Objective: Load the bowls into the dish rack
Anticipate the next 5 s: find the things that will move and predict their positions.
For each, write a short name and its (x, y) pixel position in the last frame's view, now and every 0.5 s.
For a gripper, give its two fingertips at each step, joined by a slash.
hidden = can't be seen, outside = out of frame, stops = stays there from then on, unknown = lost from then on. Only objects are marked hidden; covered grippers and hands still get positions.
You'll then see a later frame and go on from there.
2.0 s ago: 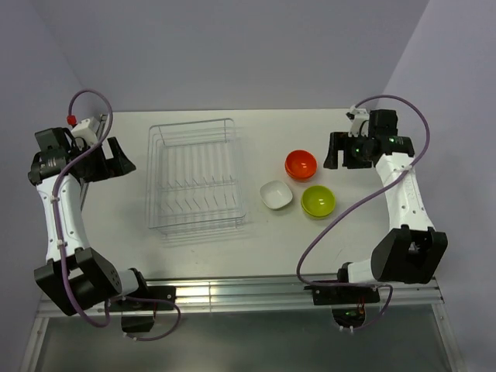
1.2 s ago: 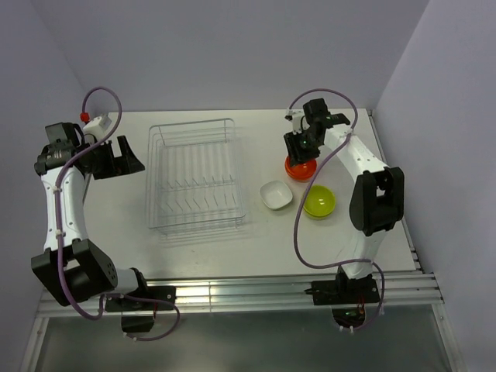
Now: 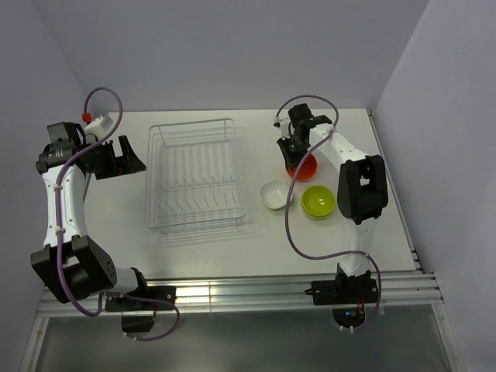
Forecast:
orange bowl: (301, 165) (301, 164) (295, 135) (264, 111) (232, 106) (219, 118) (220, 120) (222, 121) (218, 132) (205, 145) (187, 161)
robot's left gripper: (123, 172)/(145, 167) (124, 172)/(146, 167) (122, 154)/(144, 150) (159, 117)/(180, 124) (198, 120)/(219, 125) (205, 118)/(229, 125) (206, 120)/(228, 127) (209, 121)/(228, 127) (207, 134)/(225, 138) (195, 144)/(214, 145) (179, 159)/(199, 160)
robot's right gripper: (288, 170)/(290, 169) (289, 167)/(289, 167) (287, 136)/(287, 136) (264, 109)/(264, 109) (235, 99)/(235, 99) (225, 109)/(225, 109) (223, 111)/(223, 111) (223, 111)/(223, 111) (220, 122)/(220, 122) (213, 129)/(219, 142) (220, 141)/(230, 152)

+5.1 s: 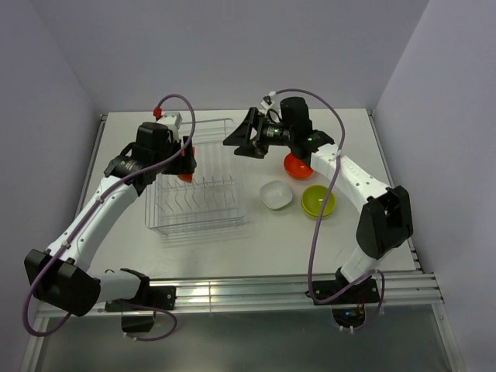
orange bowl: (183, 164) (162, 170) (168, 180) (178, 183) (182, 189) (182, 190) (183, 190) (184, 190) (183, 189) (181, 191) (184, 200)
robot's left gripper: (175, 163)/(195, 164) (149, 170)/(172, 169) (158, 181)/(178, 173) (166, 188)/(180, 174) (173, 193)/(185, 178) (170, 191)/(181, 176) (172, 192)/(183, 177) (174, 194)/(184, 178) (172, 193)/(183, 176) (160, 188)/(172, 168) (152, 181)/(167, 168)
robot's right gripper: (224, 142)/(235, 151) (237, 143)/(249, 148) (228, 165)/(235, 156) (191, 203)/(192, 187) (184, 208)/(184, 192) (188, 206)/(189, 192) (192, 203)/(193, 190) (189, 204)/(189, 192) (188, 203)/(188, 203) (185, 199)/(185, 199) (188, 204)/(188, 204)

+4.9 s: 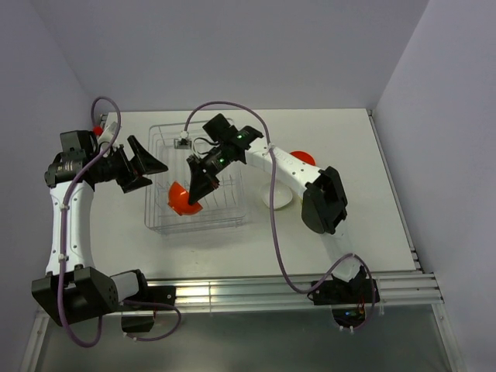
orange bowl: (184, 199) (184, 205) (185, 206) (188, 207) (195, 214) (205, 226) (208, 230) stops
robot's left gripper: (152, 181)/(167, 168) (154, 181)/(168, 169) (151, 179)/(167, 176) (150, 168)/(162, 199) (169, 183)/(171, 215) (193, 209)/(186, 240) (203, 211)/(194, 242) (208, 215)/(199, 245) (208, 217)/(200, 244) (208, 221)/(200, 244) (207, 222)/(200, 245)
robot's right gripper: (188, 204)/(188, 204) (187, 208)/(187, 208) (188, 209)/(188, 209) (190, 209)/(190, 209) (196, 206)/(196, 206) (209, 229)/(209, 229) (214, 233)/(214, 233) (214, 234)/(214, 234) (213, 236)/(213, 236) (214, 237)/(213, 236) (216, 237)/(211, 231)

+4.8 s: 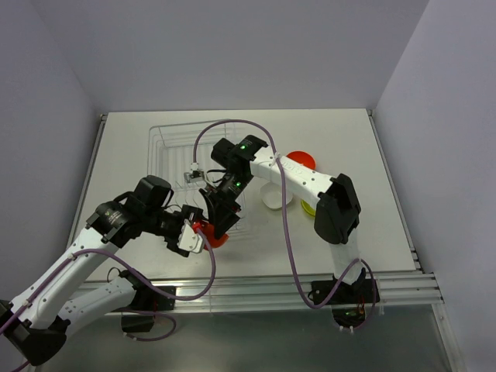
orange bowl: (208, 232) (209, 231) (209, 205) (194, 197) (183, 204) (179, 210) (178, 211) (178, 211) (178, 208) stops
robot's left gripper: (208, 222)/(201, 245) (206, 221)/(200, 244) (204, 194)/(203, 216) (188, 185)/(191, 201) (177, 199)/(178, 215) (176, 202)/(177, 217) (177, 204)/(177, 218) (176, 202)/(177, 221) (176, 193)/(178, 214) (174, 164)/(182, 188) (173, 152)/(189, 174)
robot's right gripper: (215, 239)/(210, 234) (219, 209)/(218, 203) (237, 168)/(238, 160) (242, 180)/(242, 172) (242, 182)/(242, 174) (242, 183)/(241, 176) (243, 186)/(242, 177) (244, 187)/(243, 179) (244, 187)/(243, 178) (256, 175)/(260, 167) (300, 152)/(311, 151)

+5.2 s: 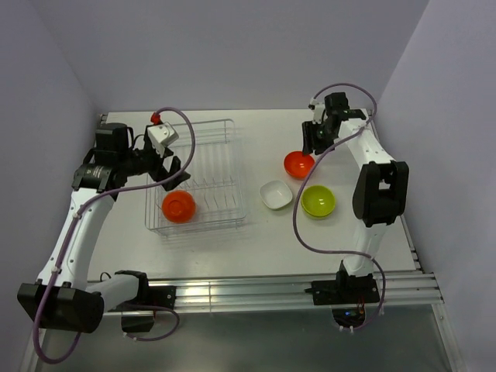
orange bowl: (299, 165) (299, 165) (295, 163) (288, 161) (280, 186) (274, 216) (272, 221) (270, 225) (268, 227) (260, 222) (244, 196)
robot's left gripper: (173, 154)/(190, 175) (174, 153)/(190, 174) (176, 155)/(191, 179) (181, 146)/(191, 179) (239, 175)/(233, 202) (267, 218)/(252, 239) (269, 217)/(254, 238) (268, 218)/(255, 236) (266, 221)/(256, 237) (262, 225)/(253, 242) (245, 190)/(245, 213)
robot's right gripper: (304, 155)/(316, 154) (310, 161)/(320, 160) (311, 165)/(311, 165) (299, 146)/(299, 146) (286, 192)/(286, 192) (275, 213)/(275, 213) (271, 219)/(271, 219) (269, 222)/(269, 222) (269, 222)/(269, 222) (268, 222)/(270, 219) (285, 179)/(291, 175)

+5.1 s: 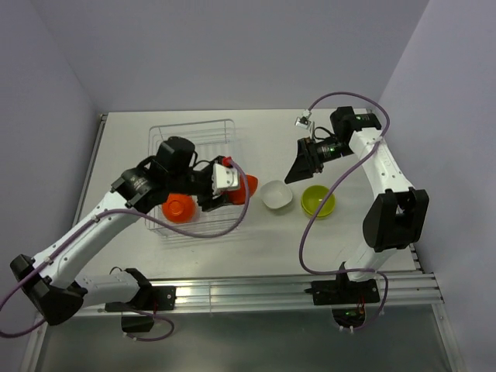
orange bowl: (178, 206) (178, 206) (178, 206) (178, 206) (178, 206) (178, 206) (178, 206) (178, 206) (180, 207) (186, 205) (192, 201)
orange bowl: (239, 189) (208, 185) (203, 207) (201, 207) (201, 207) (201, 207) (201, 207) (203, 207) (208, 206) (216, 188) (221, 164)
wire dish rack: (195, 177) (195, 177) (195, 177) (195, 177) (195, 177) (195, 177) (195, 177) (195, 177) (197, 177) (201, 175) (205, 172)
robot's left gripper: (232, 181)/(234, 203) (208, 181)/(210, 196) (209, 198)/(209, 200) (195, 165)/(200, 177) (163, 148)/(181, 167) (165, 153)/(181, 167) (160, 152)/(179, 165) (160, 153)/(179, 166) (159, 153)/(178, 167) (157, 139)/(177, 163) (173, 146)/(187, 177)
robot's right gripper: (285, 181)/(291, 177) (285, 191)/(290, 188) (285, 193)/(290, 190) (277, 187)/(288, 181) (227, 192)/(239, 179) (222, 170)/(228, 151) (215, 196)/(224, 182) (212, 204)/(220, 191) (217, 199)/(217, 199) (238, 177)/(238, 177) (237, 161)/(237, 161)

